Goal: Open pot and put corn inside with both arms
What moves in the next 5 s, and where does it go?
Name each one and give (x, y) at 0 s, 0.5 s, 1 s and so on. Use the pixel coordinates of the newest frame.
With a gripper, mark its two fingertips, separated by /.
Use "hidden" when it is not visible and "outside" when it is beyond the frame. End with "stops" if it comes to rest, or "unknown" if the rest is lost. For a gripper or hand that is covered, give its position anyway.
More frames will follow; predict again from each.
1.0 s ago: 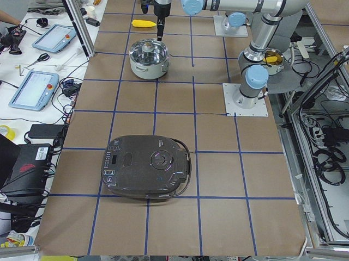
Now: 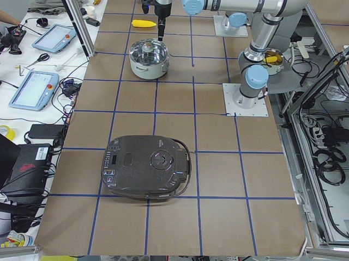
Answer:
glass pot lid: (148, 51) (148, 51) (148, 51) (148, 51) (148, 51) (148, 51) (148, 51) (148, 51) (148, 51) (148, 52) (146, 58)
right gripper: (160, 41)/(161, 35) (160, 40)/(161, 35) (159, 42)/(160, 36) (157, 43)/(157, 38) (153, 44)/(154, 39) (149, 46)/(150, 40) (147, 48)/(148, 42) (147, 49)/(148, 44) (147, 49)/(148, 45) (147, 51)/(148, 47) (145, 57)/(146, 53)
left gripper: outside outside outside outside outside (143, 18)/(143, 14) (143, 22)/(143, 18) (143, 24)/(143, 20) (143, 25)/(143, 21) (143, 25)/(143, 22) (141, 20)/(142, 16)

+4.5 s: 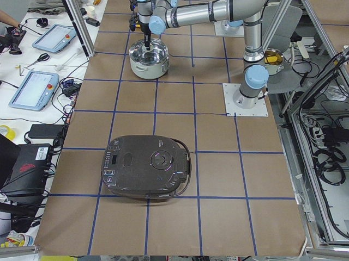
glass pot lid: (148, 51) (146, 58) (143, 64) (144, 83) (146, 102) (148, 108) (149, 114) stops
yellow corn cob: (143, 23) (142, 18) (140, 12) (140, 15) (143, 27) (146, 42) (148, 57) stops
right gripper: (147, 50)/(148, 46) (145, 56)/(146, 52) (143, 62)/(144, 59) (143, 82)/(144, 78) (145, 101)/(146, 97) (147, 108)/(147, 103) (148, 114)/(149, 109) (147, 113)/(148, 107) (146, 112)/(147, 106) (145, 108)/(146, 101) (144, 71)/(145, 65)
left gripper: (143, 26)/(143, 22) (142, 20)/(142, 16) (140, 15)/(141, 10) (140, 18)/(141, 14) (143, 29)/(143, 24) (146, 42)/(146, 36) (149, 53)/(149, 47) outside outside outside outside

